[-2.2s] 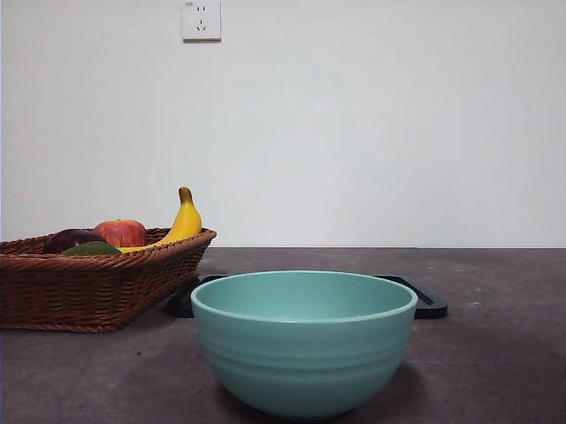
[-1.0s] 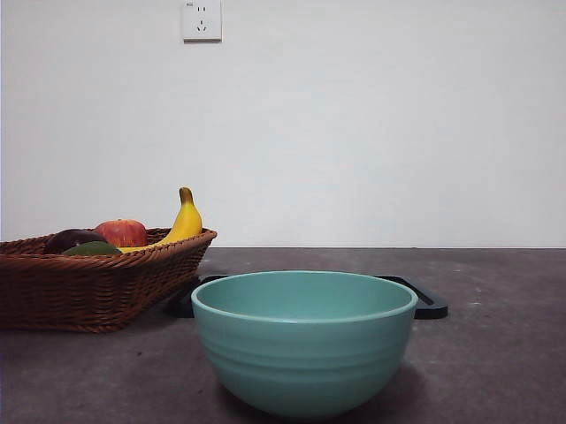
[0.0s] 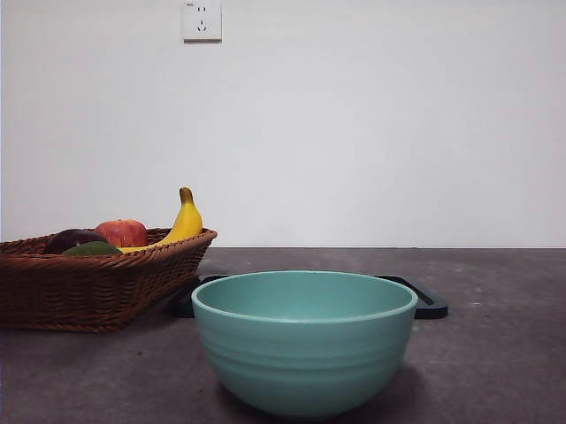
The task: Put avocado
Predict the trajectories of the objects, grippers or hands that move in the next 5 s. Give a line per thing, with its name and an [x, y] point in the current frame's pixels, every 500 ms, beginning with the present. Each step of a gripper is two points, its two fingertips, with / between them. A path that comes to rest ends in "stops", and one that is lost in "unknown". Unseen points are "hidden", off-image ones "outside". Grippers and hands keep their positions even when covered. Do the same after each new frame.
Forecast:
green avocado: [91, 263] [91, 263] [91, 263] [91, 263] [88, 264] [105, 195] [135, 111] [215, 114] [292, 270] [302, 326] [309, 336]
left gripper: outside [1, 160]/[73, 126] [46, 230]/[118, 217] [53, 274]/[124, 269] [62, 278]/[115, 275] [81, 205]/[135, 201] [109, 119]/[173, 108] [190, 130]/[261, 108] [269, 273]/[336, 277] [277, 327]/[340, 342] [263, 279]/[333, 286]

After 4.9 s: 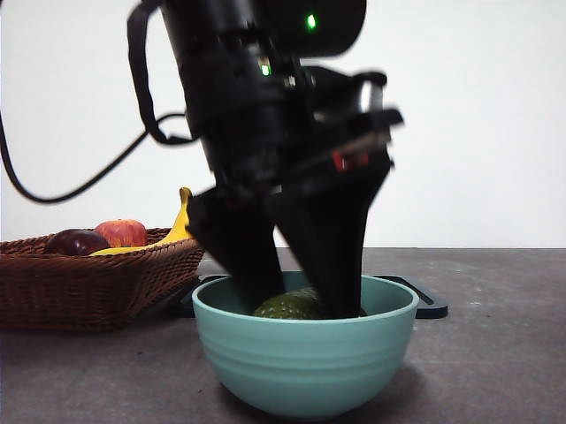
green avocado: [309, 336] [309, 336] [309, 336] [309, 336] [309, 336] [305, 328] [303, 282] [306, 230] [298, 264] stops
teal bowl: [304, 343] [304, 343] [304, 343] [304, 343] [304, 343] [298, 335] [297, 288] [305, 234] [301, 267] stops
left gripper: [272, 320]/[347, 337] [224, 121]/[279, 89] [91, 47]/[133, 0] outside outside outside outside outside outside outside outside
right gripper: outside outside outside [420, 126]/[469, 177] [341, 270]/[381, 276] [343, 294]/[361, 292] [346, 256]/[358, 254] [346, 217]/[355, 216] [341, 253]/[354, 254] [348, 184]/[374, 191] [366, 0]/[394, 13]

